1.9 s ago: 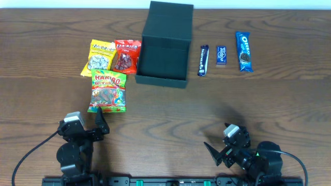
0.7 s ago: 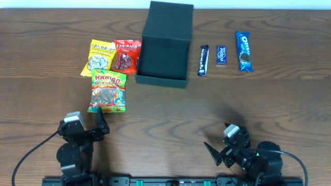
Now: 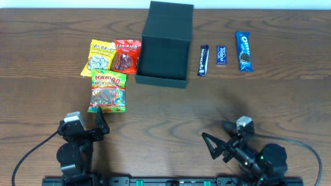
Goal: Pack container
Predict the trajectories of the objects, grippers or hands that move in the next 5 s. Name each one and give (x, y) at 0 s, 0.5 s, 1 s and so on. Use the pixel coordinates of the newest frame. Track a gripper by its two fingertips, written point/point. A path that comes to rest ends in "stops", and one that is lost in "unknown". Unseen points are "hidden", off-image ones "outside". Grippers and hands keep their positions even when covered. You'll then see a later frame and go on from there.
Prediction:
dark green box with open lid: (165, 45) (165, 45) (165, 45) (165, 45) (165, 45) (168, 46) (171, 47) stops
left gripper: (99, 107)/(99, 110) (99, 107)/(99, 110) (99, 107)/(99, 110) (99, 107)/(99, 110) (99, 107)/(99, 110) (99, 107)/(99, 110) (99, 107)/(99, 110) (99, 107)/(99, 110) (99, 107)/(99, 110) (99, 107)/(99, 110) (102, 108)/(109, 108)
right gripper: (202, 133)/(223, 122) (208, 122)/(221, 110) (197, 75)/(212, 71) (188, 72)/(200, 70) (179, 69)/(188, 69) (183, 70)/(193, 70) (187, 70)/(197, 70) (195, 74)/(207, 74) (210, 84)/(226, 85) (226, 93)/(244, 95) (225, 98)/(244, 100)

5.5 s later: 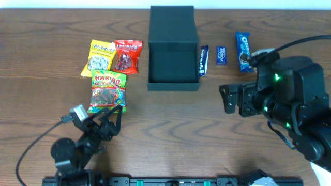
green Haribo bag: (108, 91) (108, 91) (108, 91) (108, 90) (108, 89) (109, 91) (125, 62) (155, 51) (171, 58) (172, 65) (172, 65)
left gripper: (106, 108)/(121, 106) (92, 61)/(102, 79) (93, 73)/(111, 72) (95, 79)/(112, 78) (97, 84)/(114, 83) (101, 89)/(114, 88) (115, 64)/(126, 64) (144, 56)/(155, 57) (157, 54)/(171, 56) (142, 43)/(163, 45) (132, 46)/(154, 46)
right gripper: (222, 99)/(242, 101) (208, 49)/(223, 49) (210, 41)/(226, 41) (210, 40)/(226, 39) (210, 38)/(226, 37) (210, 35)/(226, 34) (227, 27)/(242, 28) (242, 25)/(257, 27) (247, 26)/(262, 28) (244, 26)/(259, 28) (240, 39)/(255, 40)

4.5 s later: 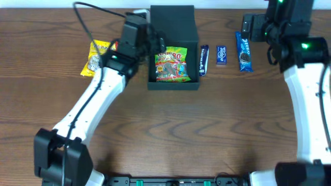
blue Oreo pack: (244, 51) (244, 51) (244, 50) (246, 45) (247, 28) (202, 43) (190, 58) (190, 62) (189, 64) stops
left gripper: (142, 43)/(163, 45) (132, 46)/(154, 46) (124, 47)/(146, 47) (123, 47)/(146, 47) (120, 46)/(142, 45) (98, 43)/(120, 40) (94, 42)/(115, 39) (94, 42)/(115, 39) (94, 42)/(115, 39) (96, 45)/(118, 42) (103, 50)/(124, 49)
right gripper: (244, 26)/(259, 28) (240, 39)/(255, 40) (238, 48)/(252, 50) (241, 46)/(252, 47) (242, 32)/(252, 33) (198, 46)/(208, 47) (184, 58)/(195, 59) (183, 63)/(196, 64) (182, 67)/(196, 68) (188, 59)/(203, 60) (202, 31)/(218, 33)

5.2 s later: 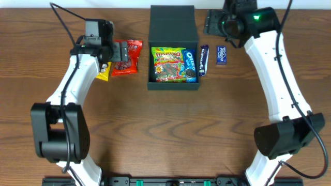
red Hacks candy bag: (127, 57) (127, 57) (129, 57) (130, 57) (141, 54) (157, 50) (171, 49) (171, 59) stops
left gripper: (105, 52)/(126, 52) (114, 56)/(134, 57) (120, 58)/(133, 58) (122, 58)/(133, 58) (133, 55)/(143, 54) (147, 50)/(157, 48) (160, 48)/(170, 44) (160, 58)/(173, 51) (148, 61)/(165, 49) (101, 42)/(120, 46) (99, 50)/(118, 53)
right gripper: (206, 22)/(223, 24) (212, 22)/(229, 25) (214, 22)/(230, 25) (214, 22)/(230, 25) (221, 21)/(238, 25) (232, 20)/(248, 24) (241, 19)/(257, 24) stops

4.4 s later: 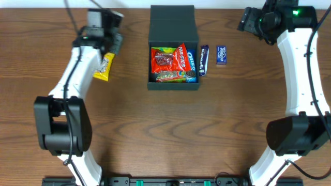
yellow Hacks candy bag: (99, 59) (99, 60) (100, 60) (100, 56) (103, 48) (171, 57) (171, 69) (171, 70) (171, 71) (169, 70) (168, 69)
left gripper: (101, 41)/(120, 45) (99, 49)/(118, 52) (97, 56)/(116, 59) (100, 55)/(109, 56) (101, 49)/(109, 50) (166, 65)/(176, 57) (166, 78)/(177, 74) (163, 79)/(179, 68) (161, 80)/(182, 66) (160, 81)/(180, 67) (159, 73)/(180, 59)
right gripper: (241, 20)/(257, 24) (240, 20)/(256, 25) (240, 21)/(256, 25) (240, 21)/(256, 25) (240, 21)/(256, 25) (261, 20)/(275, 26) (265, 20)/(279, 26) stops

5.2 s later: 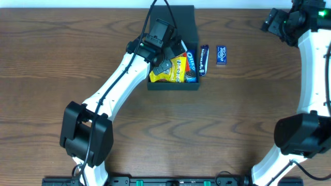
dark blue Dairy Milk bar: (204, 60) (204, 60) (204, 60) (204, 60) (204, 60) (204, 60) (204, 60) (204, 60) (204, 60) (203, 61) (201, 54)
left gripper: (159, 70)/(180, 55) (161, 71)/(180, 55) (162, 71)/(180, 55) (167, 67)/(180, 50) (168, 66)/(179, 49) (153, 55)/(168, 48) (138, 43)/(157, 48) (138, 43)/(157, 48) (138, 43)/(157, 48) (138, 43)/(157, 48) (124, 40)/(144, 44)
right gripper: (264, 20)/(278, 27) (266, 14)/(280, 21) (268, 8)/(283, 15) (254, 0)/(269, 6) (240, 6)/(255, 11) (224, 21)/(240, 24) (209, 36)/(224, 36) (200, 42)/(215, 43) (198, 48)/(212, 49) (197, 52)/(208, 52) (195, 44)/(204, 44)

